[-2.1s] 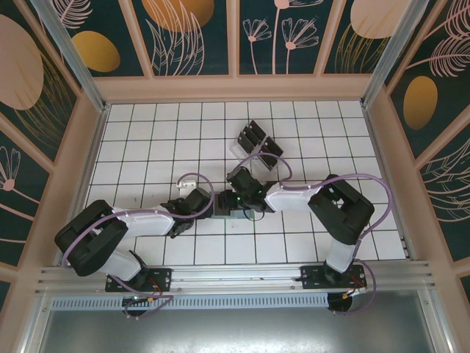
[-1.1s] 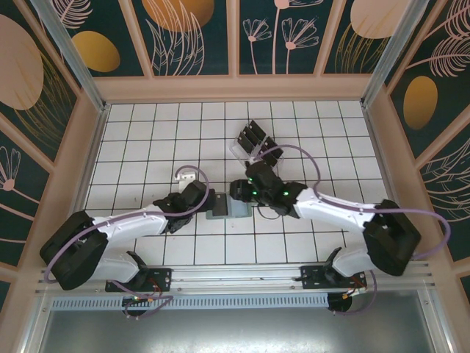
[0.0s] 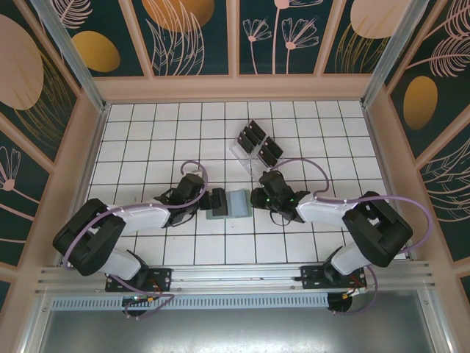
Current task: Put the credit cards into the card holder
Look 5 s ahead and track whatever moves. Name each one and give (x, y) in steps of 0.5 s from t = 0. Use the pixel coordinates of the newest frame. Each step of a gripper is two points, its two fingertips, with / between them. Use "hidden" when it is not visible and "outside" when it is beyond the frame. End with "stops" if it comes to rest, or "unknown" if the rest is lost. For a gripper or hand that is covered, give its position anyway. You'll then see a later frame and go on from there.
robot's left gripper: (200, 197)/(222, 194) (201, 197)/(223, 194) (203, 197)/(224, 194) (222, 193)/(241, 192) (229, 199)/(248, 197) (228, 201)/(247, 197) (218, 181)/(241, 178) (193, 183)/(217, 179) (191, 192)/(215, 190) (198, 201)/(221, 201) (200, 201)/(223, 202)
robot's right gripper: (254, 196)/(258, 196) (254, 198)/(254, 198) (249, 200)/(249, 200) (247, 198)/(248, 198) (256, 191)/(262, 193) (259, 195)/(266, 197) (250, 196)/(256, 197) (235, 196)/(235, 196) (233, 201)/(233, 201) stops

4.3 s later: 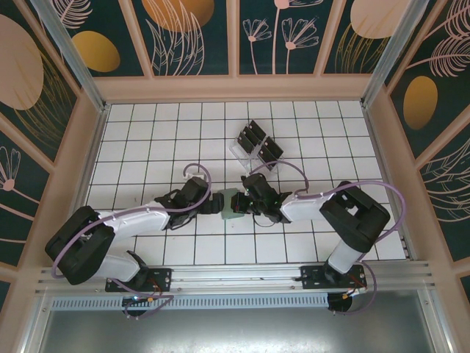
robot's right gripper: (233, 203)/(233, 203) (233, 203)/(233, 203) (233, 202)/(233, 202) (242, 187)/(247, 188) (247, 191)/(253, 192) (249, 192)/(251, 192) (249, 192)/(251, 192) (249, 193)/(251, 193) (248, 193)/(248, 193) (240, 195)/(240, 195) (236, 197)/(236, 197)

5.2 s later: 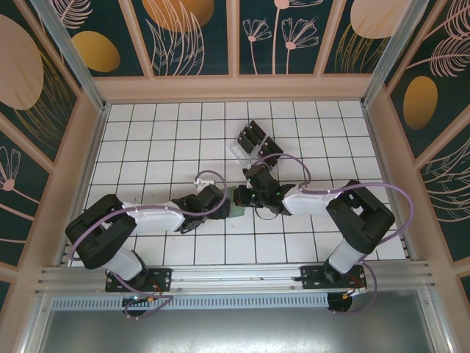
robot's left gripper: (199, 202)/(223, 204) (199, 202)/(223, 204) (199, 202)/(223, 204) (198, 202)/(223, 203) (196, 204)/(221, 205) (194, 186)/(220, 184) (174, 162)/(203, 159) (126, 151)/(157, 142) (115, 169)/(142, 160) (121, 167)/(147, 161) (125, 159)/(151, 155)
robot's right gripper: (235, 196)/(235, 196) (234, 197)/(234, 197) (232, 198)/(232, 198) (232, 197)/(232, 197) (231, 197)/(231, 197) (225, 185)/(235, 186) (258, 148)/(276, 151) (327, 152)/(353, 162) (331, 155)/(356, 165) (323, 163)/(348, 170) (324, 156)/(349, 162)

